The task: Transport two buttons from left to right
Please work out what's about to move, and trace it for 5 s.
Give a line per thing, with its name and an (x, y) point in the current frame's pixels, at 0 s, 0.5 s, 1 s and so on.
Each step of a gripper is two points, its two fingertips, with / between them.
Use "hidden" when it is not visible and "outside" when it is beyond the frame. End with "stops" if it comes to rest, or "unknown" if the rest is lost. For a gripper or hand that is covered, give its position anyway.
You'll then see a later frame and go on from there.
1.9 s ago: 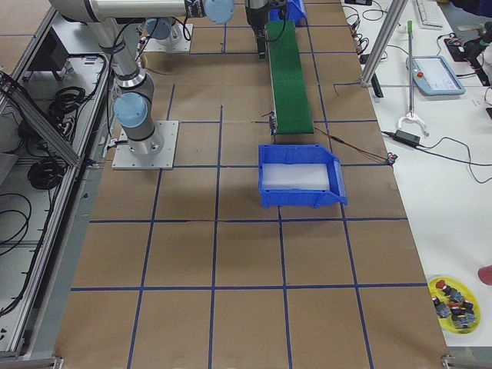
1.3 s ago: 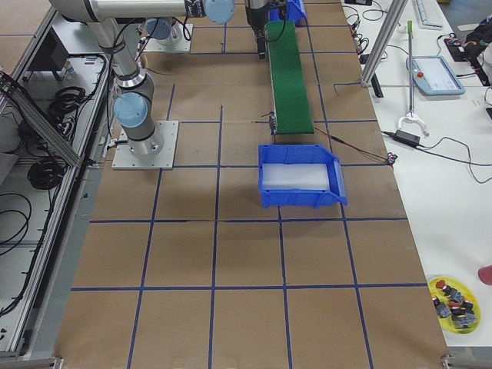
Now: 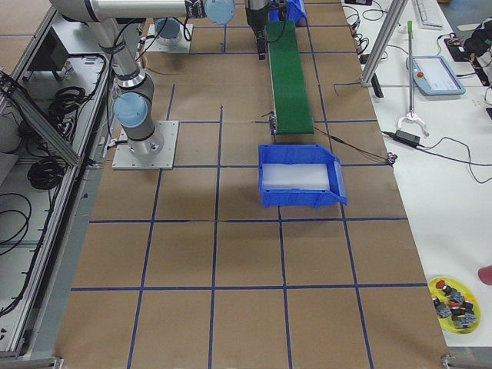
robot's left gripper: outside outside outside outside outside outside/(266, 7) (262, 6)/(263, 13) (262, 7)/(263, 13) (265, 2)/(265, 6) outside outside

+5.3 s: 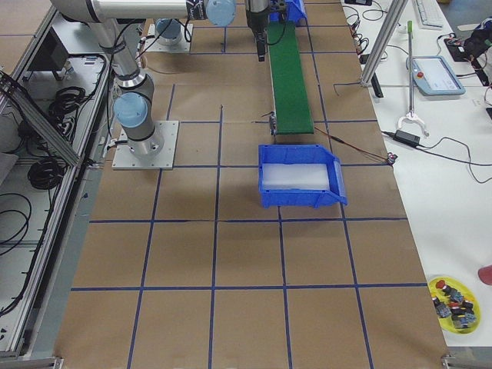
yellow-capped push button: hidden (280, 18) (280, 22) (280, 27) (280, 30) (281, 32) (281, 35) (281, 37) (282, 40) (283, 43) (283, 45)
robot's left gripper: outside (278, 13)/(278, 17) (278, 24)/(278, 28) (279, 23)/(279, 28) (284, 4)/(283, 13) outside outside outside outside outside/(280, 6) (280, 3)/(281, 11)

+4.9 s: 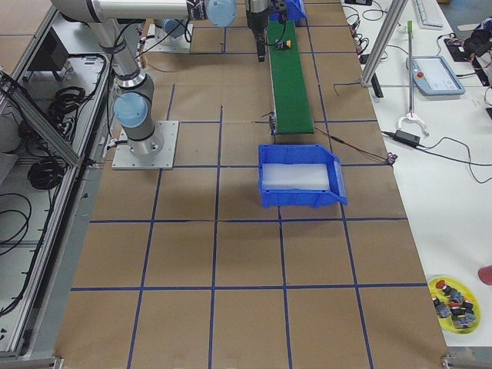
yellow-capped push button: (283, 45) (283, 47) (284, 49) (284, 52) (285, 54) (285, 56) (285, 59) (285, 61) (286, 64) (286, 67) (286, 69)
robot's left gripper: (279, 3)/(280, 11) (280, 5)/(280, 13) (280, 6)/(281, 12) (282, 3)/(282, 6) outside outside outside outside outside/(285, 4) (282, 9)/(283, 13) (283, 19)/(283, 23)

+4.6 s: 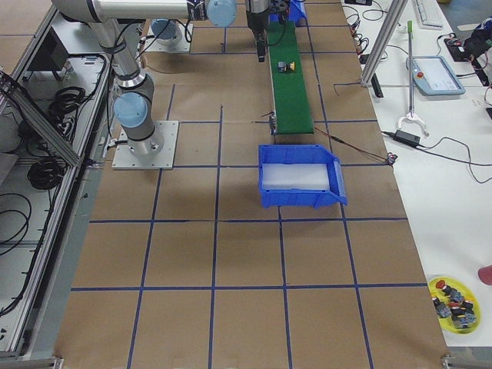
yellow-capped push button: (286, 67) (286, 69) (287, 72) (287, 74) (288, 77) (288, 79) (289, 82) (289, 84) (289, 87) (290, 90) (290, 93)
robot's left gripper: (282, 10)/(283, 14) (282, 20)/(283, 24) (282, 21)/(283, 25) (284, 8)/(287, 17) outside/(279, 2) outside outside stops
robot's right gripper: (260, 46)/(262, 61) (260, 46)/(262, 61) (260, 46)/(262, 61) (259, 47)/(261, 62) (260, 47)/(261, 62) (260, 47)/(261, 62) (262, 53)/(263, 68) (276, 63)/(278, 78) (288, 75)/(290, 90) (292, 82)/(294, 97) (292, 84)/(293, 99)

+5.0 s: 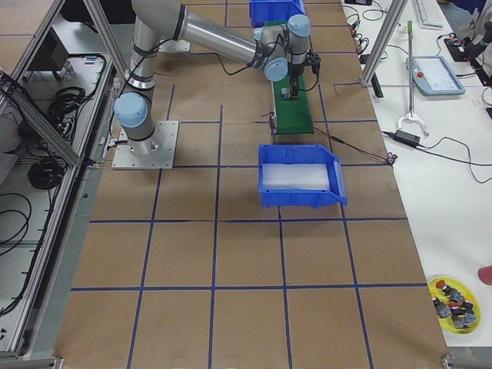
yellow-capped push button: (290, 93) (290, 94) (289, 94) (289, 96) (293, 114) (297, 132) (289, 152) (282, 172) (279, 178) stops
robot's right gripper: (292, 84)/(293, 99) (291, 89)/(292, 103) (289, 93)/(290, 104) (287, 92)/(288, 99) (293, 95)/(293, 103) (293, 130)/(295, 139) (288, 162)/(290, 171) (279, 171)/(281, 180) (277, 176)/(278, 185) (277, 175)/(278, 186) (284, 165)/(287, 184)

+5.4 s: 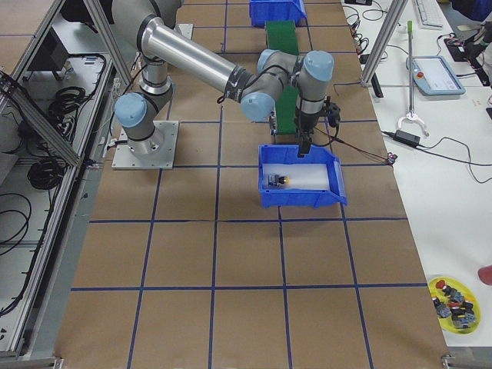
red-capped push button: hidden (290, 73) (290, 74) (291, 77) (291, 80) (292, 83) (292, 86) (292, 90) (293, 93) stops
robot's right gripper: (298, 139)/(300, 157) (305, 87)/(304, 105) (295, 61)/(290, 77) (286, 57)/(281, 73) (285, 63)/(280, 78) (289, 69)/(285, 84) (294, 77)/(289, 91) (295, 80)/(290, 95) (295, 84)/(291, 99) (294, 89)/(290, 101) (291, 93)/(289, 99)

